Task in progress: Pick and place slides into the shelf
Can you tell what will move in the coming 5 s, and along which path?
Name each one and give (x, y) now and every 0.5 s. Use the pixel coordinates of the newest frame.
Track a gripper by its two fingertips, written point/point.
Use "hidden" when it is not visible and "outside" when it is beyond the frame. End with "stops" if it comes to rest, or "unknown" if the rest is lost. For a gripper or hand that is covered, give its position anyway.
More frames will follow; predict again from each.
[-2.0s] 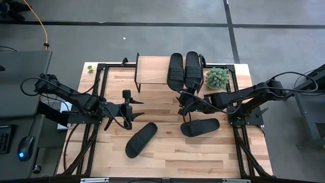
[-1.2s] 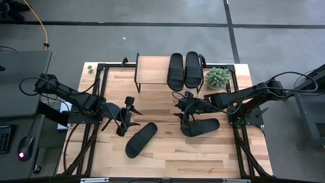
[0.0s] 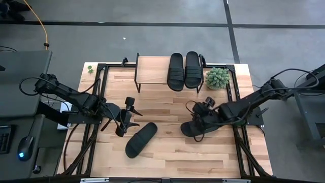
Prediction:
black slide sandal: (200, 127) (200, 127) (200, 127) (200, 127) (199, 127) (199, 127) (196, 125) (189, 122) (183, 120) (179, 119) (172, 118)
robot's left gripper: (142, 116)/(140, 124) (142, 116)/(140, 124) (142, 116)/(140, 124) (143, 116)/(140, 124) (143, 116)/(140, 124) (143, 116)/(140, 124) (143, 112)/(141, 120) (143, 122)/(140, 129) (148, 117)/(147, 123) (150, 117)/(149, 123) (151, 118)/(150, 124)
robot's right gripper: (190, 114)/(194, 108) (197, 119)/(201, 113) (201, 125)/(204, 121) (200, 127)/(202, 124) (196, 129)/(199, 126) (196, 129)/(197, 127) (194, 128)/(194, 128) (187, 125)/(187, 125) (182, 125)/(182, 125) (180, 124)/(180, 124) (173, 122)/(173, 122)

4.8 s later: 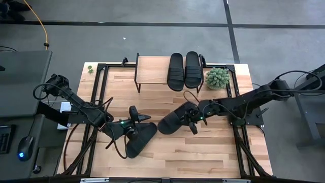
black slide sandal: (176, 118) (165, 116) (157, 119) (157, 119) (154, 121) (155, 117) (156, 111) (156, 106) (156, 94) (156, 86) (157, 79)
robot's left gripper: (151, 118)/(150, 124) (153, 121)/(151, 126) (154, 120)/(153, 124) (154, 119)/(153, 122) (153, 121)/(153, 121) (153, 120)/(153, 120) (151, 117)/(151, 117) (150, 112)/(150, 112) (151, 100)/(151, 100) (152, 90)/(152, 91) (154, 83)/(154, 83)
robot's right gripper: (176, 123)/(176, 123) (164, 122)/(164, 122) (157, 124)/(157, 124) (156, 124)/(156, 124) (156, 124)/(156, 124) (155, 123)/(155, 120) (161, 110)/(162, 105) (170, 105)/(172, 100) (173, 105)/(175, 100) stops

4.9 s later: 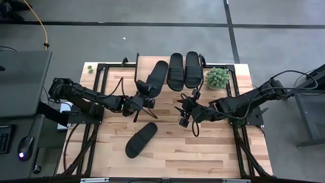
black slide sandal: (156, 79) (157, 77) (158, 75) (160, 75) (163, 75) (164, 75) stops
robot's left gripper: (153, 84)/(153, 84) (154, 78)/(154, 78) (154, 78)/(154, 78) (158, 78)/(158, 79) (162, 79)/(162, 80) (162, 80)/(162, 81) (164, 80)/(164, 81) (164, 77)/(164, 78) (164, 77)/(164, 77) (165, 78)/(165, 79) (166, 80)/(166, 81)

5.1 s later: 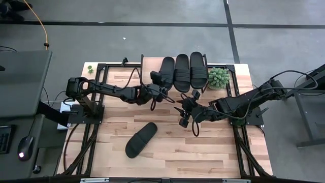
robot's left gripper: (166, 79)/(166, 82) (165, 80)/(165, 86) (166, 84)/(167, 88) (161, 91)/(161, 95) (149, 95)/(150, 100) (144, 107)/(145, 112) (141, 124)/(141, 130) (137, 136)/(136, 142) (138, 143)/(137, 149) (139, 150)/(137, 157) (138, 155)/(137, 161)
robot's right gripper: (174, 107)/(176, 102) (174, 107)/(176, 102) (174, 108)/(176, 103) (174, 108)/(176, 103) (173, 109)/(175, 104) (172, 109)/(174, 104) (171, 116)/(172, 111) (170, 120)/(171, 115) (169, 120)/(170, 115) (168, 120)/(169, 115) (169, 125)/(169, 119)

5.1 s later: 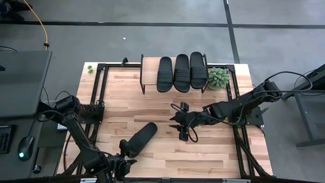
black slide sandal: (141, 140) (141, 140) (141, 140) (141, 140) (143, 139) (144, 137) (146, 136) stops
robot's left gripper: (138, 154)/(137, 160) (132, 151)/(132, 156) (134, 147)/(133, 153) (134, 145)/(132, 151) (135, 141)/(134, 146) (139, 139)/(138, 145) (141, 137)/(141, 142) (143, 138)/(143, 143) (142, 141)/(142, 141) (141, 139)/(141, 140) (143, 137)/(143, 138)

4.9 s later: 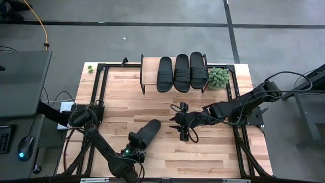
black slide sandal: (146, 137) (146, 130) (149, 123) (148, 116) (148, 109) (145, 100) (142, 84) (140, 70) (144, 69) (148, 72) (149, 74)
robot's left gripper: (142, 138)/(142, 138) (143, 131)/(143, 131) (147, 124)/(147, 124) (147, 119)/(147, 119) (143, 111)/(143, 111) (137, 102)/(137, 102) (137, 83)/(137, 83) (135, 69)/(135, 69) (143, 68)/(143, 68) (146, 70)/(146, 70) (146, 73)/(146, 73)
robot's right gripper: (169, 127)/(170, 121) (169, 121)/(169, 115) (170, 116)/(171, 110) (174, 115)/(175, 110) stops

